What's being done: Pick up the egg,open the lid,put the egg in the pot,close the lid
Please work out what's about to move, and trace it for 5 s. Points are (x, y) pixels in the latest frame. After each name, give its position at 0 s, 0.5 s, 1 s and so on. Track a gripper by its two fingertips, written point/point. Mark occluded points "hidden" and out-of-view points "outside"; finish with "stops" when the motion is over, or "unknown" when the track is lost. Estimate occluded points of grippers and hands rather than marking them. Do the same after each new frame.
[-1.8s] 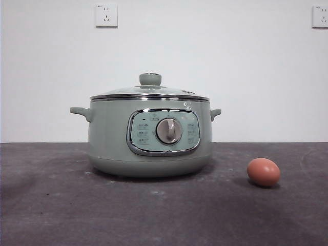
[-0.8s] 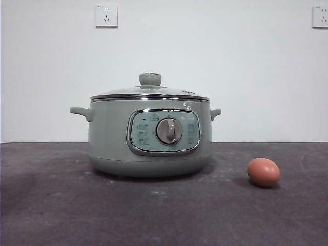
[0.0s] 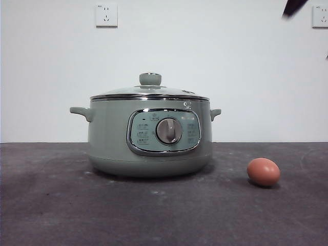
brown egg: (263, 172) (263, 172) (264, 172) (265, 172) (270, 108) (297, 32) (307, 2) (307, 2) (307, 2) (306, 0) (304, 0)
left gripper: outside outside outside outside outside (120, 40)/(151, 24) (129, 65)/(160, 53) (137, 82)/(166, 74) (141, 82)/(161, 77) (142, 81)/(159, 78) (141, 75)/(159, 71)
right gripper: (285, 17)/(326, 58) (254, 118)/(300, 133) (245, 166)/(283, 168) (249, 175)/(279, 173) (256, 113)/(284, 111) outside outside outside outside outside outside

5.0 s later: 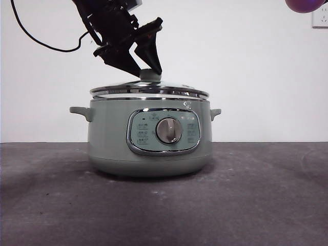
brown egg: (305, 0) (288, 1) (202, 42) hidden hidden hidden hidden hidden hidden hidden hidden
glass pot lid with knob: (149, 87) (116, 32) hidden hidden hidden hidden (110, 22) (139, 65) (147, 84) (149, 88) (151, 90)
left gripper: (142, 77)/(160, 74) (109, 15)/(127, 11) outside outside outside outside outside (133, 47)/(153, 46) (141, 71)/(159, 68) (143, 77)/(160, 74) (144, 81)/(161, 78)
right gripper: outside outside (188, 42)/(210, 52) (160, 99)/(185, 106) (138, 141)/(168, 146) (135, 138)/(173, 145) outside outside outside outside outside

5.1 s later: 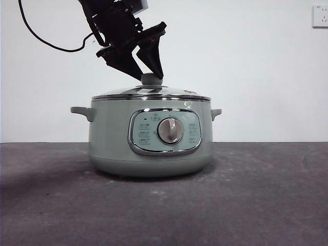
left gripper: (144, 81)/(161, 78) (139, 84)/(165, 79) (125, 50)/(156, 39) outside outside outside outside outside outside outside outside

